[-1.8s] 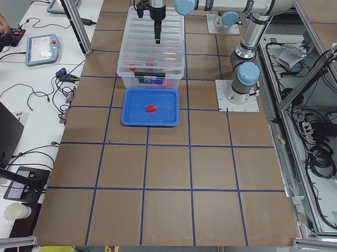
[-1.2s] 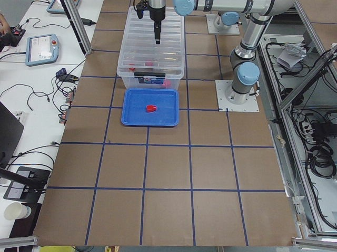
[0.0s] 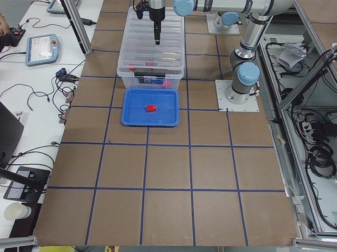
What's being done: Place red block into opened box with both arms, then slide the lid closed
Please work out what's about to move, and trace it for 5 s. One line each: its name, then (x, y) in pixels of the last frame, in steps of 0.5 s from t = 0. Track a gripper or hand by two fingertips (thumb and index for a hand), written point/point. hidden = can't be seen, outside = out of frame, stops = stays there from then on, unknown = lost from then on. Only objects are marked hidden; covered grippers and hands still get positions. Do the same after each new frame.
clear plastic lid: (153, 37) (153, 37) (153, 36) (153, 35) (153, 33) (154, 29) (154, 24) (154, 20) stops
human hand: (11, 33)/(7, 35) (11, 33)/(7, 35) (11, 33)/(7, 35) (11, 33)/(7, 35) (11, 33)/(7, 35) (11, 33)/(7, 35) (11, 33)/(7, 35) (11, 33)/(7, 35) (11, 33)/(7, 35) (12, 31)/(10, 33) (15, 27)/(16, 28)
robot's left gripper: (158, 45)/(158, 34) (158, 45)/(158, 34) (158, 45)/(158, 35) (158, 45)/(158, 35) (160, 47)/(160, 36) (160, 47)/(160, 37) (160, 47)/(160, 37) (160, 48)/(160, 38) (157, 54)/(157, 43) (149, 89)/(151, 76) (152, 112)/(152, 99)
robot's right gripper: (160, 1)/outside (156, 8)/(158, 1) (155, 10)/(157, 3) (155, 10)/(157, 3) (155, 8)/outside (156, 3)/outside outside outside outside outside outside

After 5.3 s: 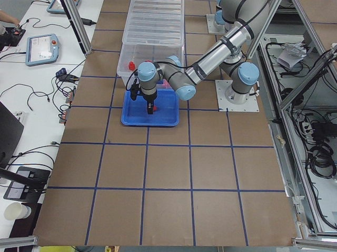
red block: (151, 108) (151, 108) (151, 108) (149, 101) (147, 93) (145, 84) (145, 75) (146, 66) (147, 64) (148, 68) hidden
robot's left gripper: (151, 113)/(152, 101) (150, 115)/(150, 103) (150, 116)/(149, 104) (151, 114)/(150, 107) (150, 110)/(150, 105) (144, 89)/(144, 84) (143, 67)/(143, 62) (145, 62)/(146, 58) (147, 69)/(147, 65) (148, 72)/(148, 68) (146, 72)/(147, 62)

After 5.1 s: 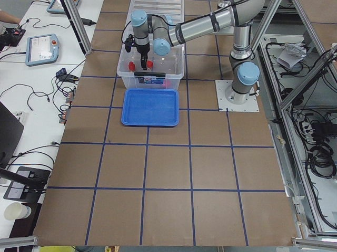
clear plastic lid: (155, 18) (155, 18) (155, 18) (155, 18) (154, 21) (154, 24) (154, 27) (153, 31) (153, 34) (153, 38) (153, 39)
robot's left gripper: (145, 70)/(146, 59) (146, 59)/(147, 49) (151, 49)/(152, 38) (153, 42)/(155, 32) stops
robot's right gripper: outside outside outside outside outside outside outside (155, 4)/outside (155, 6)/outside (155, 8)/(157, 1) outside

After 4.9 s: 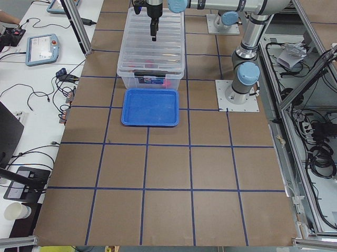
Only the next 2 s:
robot's right gripper: (155, 2)/outside outside outside stops

